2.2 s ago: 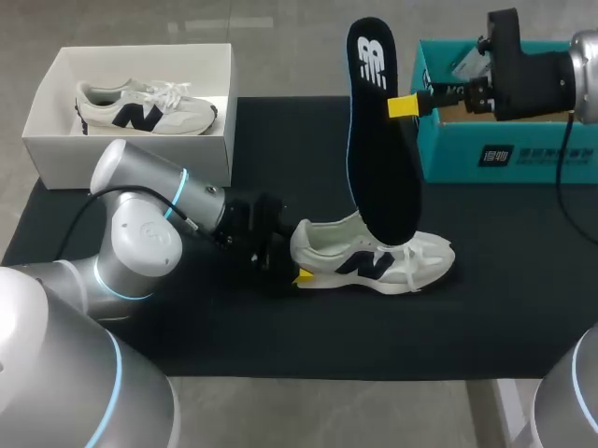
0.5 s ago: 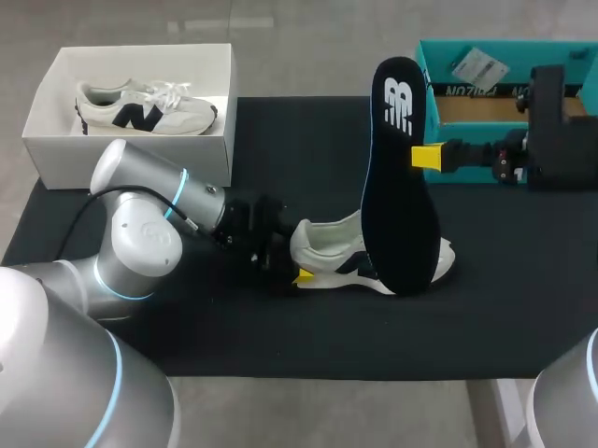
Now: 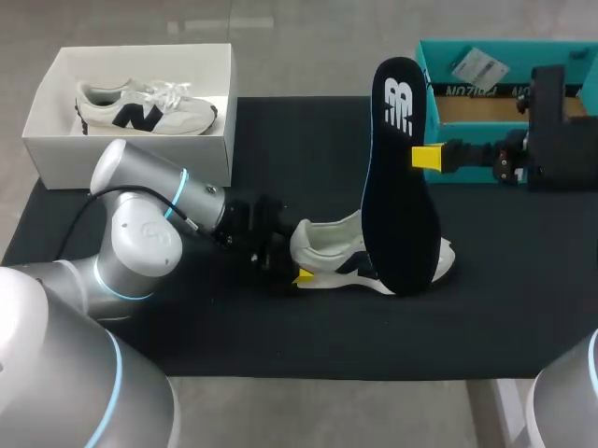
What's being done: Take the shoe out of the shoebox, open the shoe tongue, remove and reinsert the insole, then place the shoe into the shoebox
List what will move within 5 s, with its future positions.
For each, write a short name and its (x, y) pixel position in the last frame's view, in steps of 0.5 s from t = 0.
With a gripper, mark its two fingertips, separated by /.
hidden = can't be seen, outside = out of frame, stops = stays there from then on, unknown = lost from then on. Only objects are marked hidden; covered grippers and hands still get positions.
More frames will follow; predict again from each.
left gripper: (313, 275)/(316, 246) (312, 276)/(316, 243) (310, 273)/(316, 231) (308, 271)/(312, 225) (305, 270)/(309, 226) (302, 265)/(306, 224) (299, 258)/(305, 219) (300, 255)/(307, 216) (303, 254)/(309, 215) (306, 253)/(311, 214) (317, 248)/(322, 209)

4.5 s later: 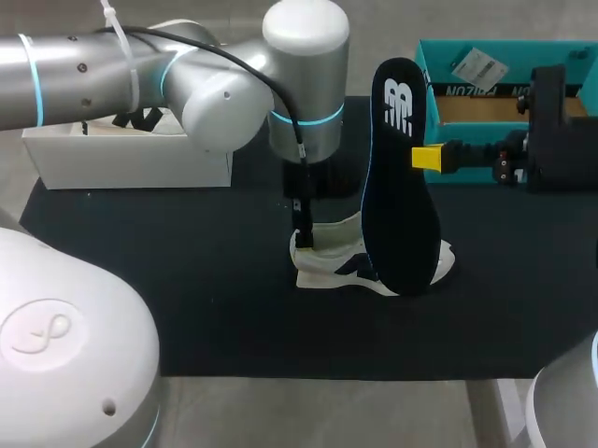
white sneaker: (366, 254) (366, 254) (366, 254) (366, 254) (366, 253) (366, 252) (362, 253) (361, 253) (361, 253) (359, 253) (351, 251)
left gripper: (306, 253)/(311, 214) (317, 248)/(322, 209) (329, 242)/(332, 205) (341, 237)/(343, 201) (353, 234)/(354, 199) (366, 231)/(366, 197) (359, 234)/(359, 201) (357, 235)/(357, 211) (356, 235)/(357, 221) (354, 235)/(356, 226) (347, 232)/(353, 225)

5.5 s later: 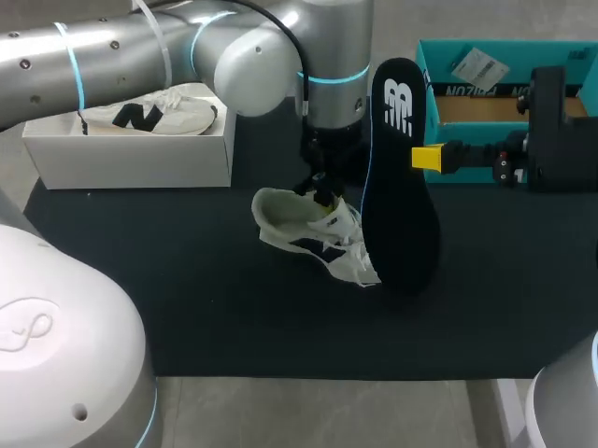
white sneaker: (329, 236) (327, 219) (328, 216) (328, 215) (328, 213) (327, 215) (327, 220) stops
left gripper: (329, 212)/(337, 205) (335, 195)/(343, 192) (336, 194)/(344, 191) (334, 193)/(342, 191) (331, 192)/(339, 192) (331, 195)/(340, 195) (333, 198)/(342, 200) (320, 188)/(349, 213) (329, 182)/(371, 194) (336, 161)/(384, 160) (350, 137)/(400, 120)

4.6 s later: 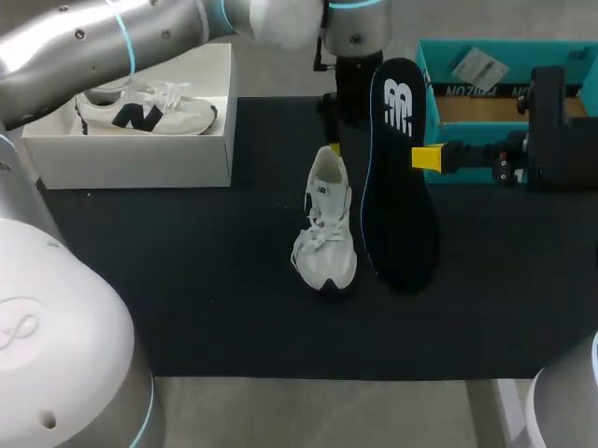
black and blue insole: (400, 182) (400, 182) (439, 152) (505, 99) (512, 84) (512, 76) (510, 66) (503, 53) (488, 52) (470, 57) (467, 54)
left gripper: (337, 157)/(387, 153) (353, 133)/(403, 112) (366, 116)/(410, 85) (378, 105)/(417, 66) (384, 95)/(421, 53) (393, 82)/(426, 34) (402, 71)/(430, 18) (414, 65)/(434, 9) (432, 71)/(445, 14) (444, 76)/(459, 31) (456, 69)/(463, 51)
right gripper: (411, 157)/(413, 161) (411, 157)/(413, 161) (456, 123)/(458, 128) (522, 68)/(523, 73) (529, 52)/(530, 57) (532, 44)/(533, 50) (530, 35)/(531, 40) (519, 23)/(520, 29) (499, 23)/(501, 29) (477, 26)/(478, 31) (471, 25)/(473, 30)

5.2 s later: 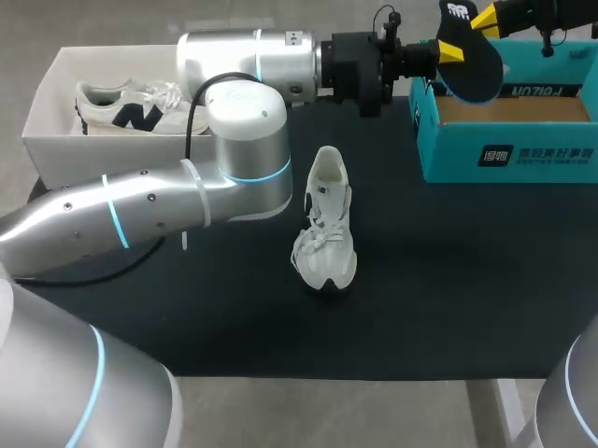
black and blue insole: (468, 52) (450, 48) (431, 44) (403, 46) (394, 62) (393, 58) (395, 50) (394, 49) (395, 57) (399, 66) (400, 74)
left gripper: (461, 64)/(464, 59) (444, 62)/(447, 56) (424, 58)/(428, 53) (396, 55)/(399, 49) (387, 68)/(390, 63) (388, 59)/(386, 49) (390, 46)/(386, 38) (390, 35)/(387, 30) (391, 34)/(390, 33) (395, 38)/(393, 41) (396, 42)/(394, 46)
right gripper: (471, 24)/(473, 30) (481, 13)/(480, 48) (493, 9)/(488, 66) (511, 36)/(502, 87) (513, 43)/(505, 96) (513, 42)/(505, 96) (513, 42)/(505, 96) (513, 42)/(505, 96) (513, 42)/(505, 96) (513, 42)/(505, 96) (511, 37)/(505, 92)

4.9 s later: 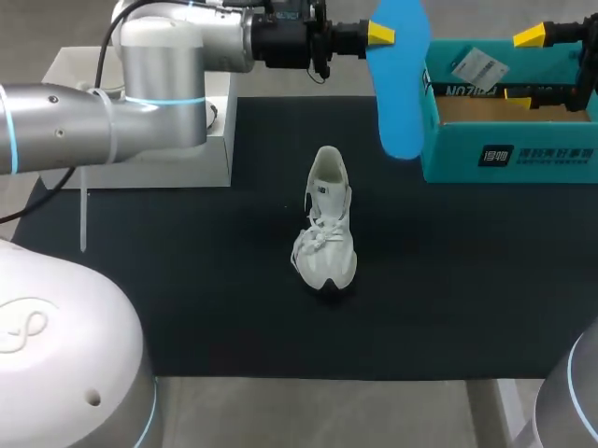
black and blue insole: (399, 70) (404, 89) (412, 88) (415, 87) (417, 86) (419, 86) (419, 86) (418, 86) (417, 86) (415, 85) (411, 80)
left gripper: (395, 38)/(393, 43) (399, 55)/(396, 60) (406, 56)/(403, 61) (408, 55)/(406, 60) (411, 55)/(408, 59) (413, 54)/(410, 59) (413, 53)/(410, 58) (412, 52)/(409, 57) (411, 52)/(408, 57) (409, 50)/(407, 55) (405, 46)/(402, 50)
right gripper: (513, 42)/(505, 96) (504, 19)/(508, 77) (486, 0)/(510, 32) (457, 6)/(498, 30) (428, 11)/(485, 27) (406, 19)/(474, 28) (399, 27)/(468, 33) (397, 27)/(467, 33) (396, 28)/(465, 33) (399, 27)/(466, 35) (416, 24)/(475, 39)

